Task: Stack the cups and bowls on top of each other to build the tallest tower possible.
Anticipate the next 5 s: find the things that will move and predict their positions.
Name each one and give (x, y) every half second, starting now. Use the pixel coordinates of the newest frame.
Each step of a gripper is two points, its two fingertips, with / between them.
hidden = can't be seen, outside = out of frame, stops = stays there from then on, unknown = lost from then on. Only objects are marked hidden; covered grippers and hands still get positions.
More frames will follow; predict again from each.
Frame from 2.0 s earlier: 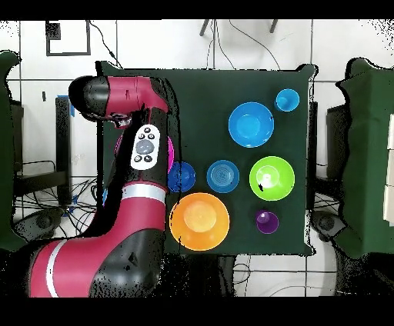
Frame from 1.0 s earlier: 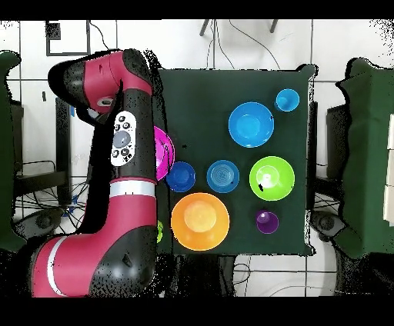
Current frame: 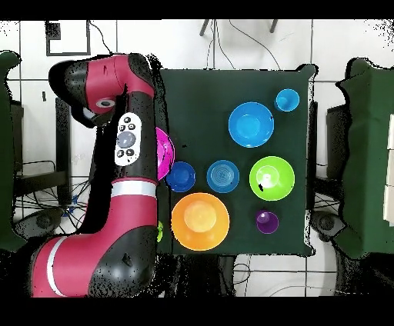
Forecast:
gripper: (132, 127)/(138, 136) (129, 130)/(136, 138) (128, 130)/(135, 139) (126, 128)/(132, 137) (125, 126)/(131, 136) (126, 129)/(132, 139) (128, 131)/(134, 140) (131, 132)/(137, 141) (135, 133)/(140, 142) (140, 129)/(145, 138) (144, 129)/(146, 132)

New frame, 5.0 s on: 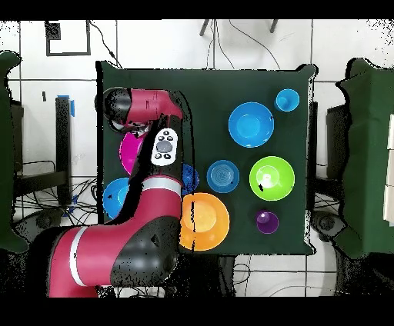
large pink bowl: (148, 153) (149, 153) (148, 153) (148, 149) (148, 140) (140, 137) (129, 135) (125, 130) (120, 125) (111, 123) (107, 124)
gripper: (143, 129)/(146, 132) (146, 130)/(147, 130) (145, 130)/(145, 131) (143, 129)/(143, 130) (135, 125)/(135, 125) (125, 120)/(125, 120) (113, 119)/(113, 119) (109, 114)/(109, 114) (101, 107)/(101, 107) (93, 107)/(93, 107) (87, 109)/(87, 109)

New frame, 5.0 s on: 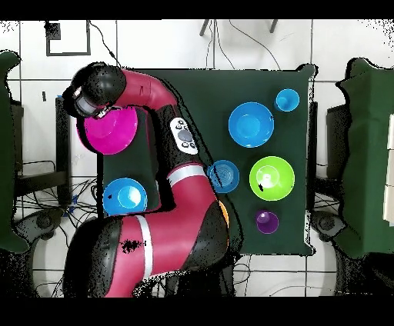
large pink bowl: (107, 124) (101, 126) (93, 127) (77, 130) (64, 135) (54, 138) (58, 145) (64, 146) (69, 144) (75, 141) (83, 140)
gripper: (87, 109)/(87, 109) (83, 110)/(83, 110) (78, 108)/(78, 108) (63, 112)/(63, 112) (51, 115)/(51, 115) (45, 120)/(45, 120) (47, 133)/(47, 133) (54, 133)/(54, 133) (58, 133)/(58, 133) (65, 131)/(65, 131) (74, 132)/(74, 132)

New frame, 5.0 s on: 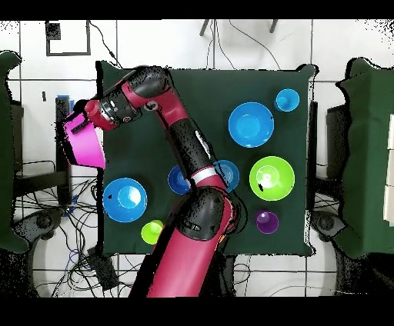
large pink bowl: (83, 140) (94, 142) (102, 142) (109, 142) (115, 143) (123, 141) (130, 140) (133, 139) (133, 139) (126, 141) (124, 141)
gripper: (75, 132)/(75, 132) (85, 135)/(85, 135) (93, 137)/(93, 137) (99, 137)/(99, 137) (105, 138)/(105, 138) (113, 138)/(113, 138) (120, 139)/(120, 139) (123, 138)/(123, 138) (123, 138)/(123, 138) (118, 138)/(125, 142) (117, 137)/(124, 141)

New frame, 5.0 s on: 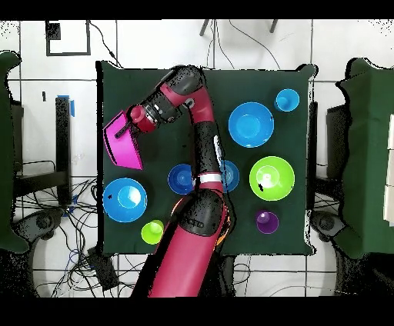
large pink bowl: (124, 141) (125, 140) (127, 140) (130, 138) (134, 136) (138, 131) (142, 127) (144, 126) (146, 125) (149, 126) (153, 126)
gripper: (117, 137)/(124, 141) (121, 136)/(128, 140) (123, 135)/(131, 138) (128, 131)/(137, 133) (135, 128)/(144, 127) (139, 122)/(149, 122) (143, 113)/(153, 112) (145, 109)/(156, 108) (147, 109)/(158, 107) (154, 108)/(164, 105) (158, 108)/(168, 104)

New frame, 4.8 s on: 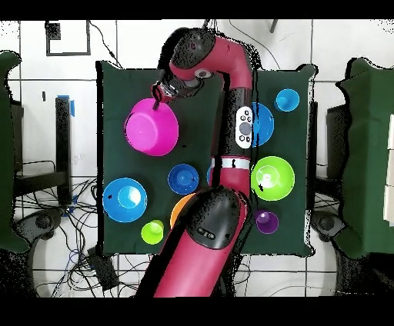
gripper: (156, 108)/(166, 105) (160, 106)/(170, 102) (166, 100)/(176, 97) (167, 100)/(176, 96) (169, 93)/(178, 88) (162, 81)/(173, 74) (135, 83)/(151, 79) (105, 93)/(121, 92) (100, 115)/(106, 115) (104, 124)/(104, 124) (114, 133)/(114, 133)

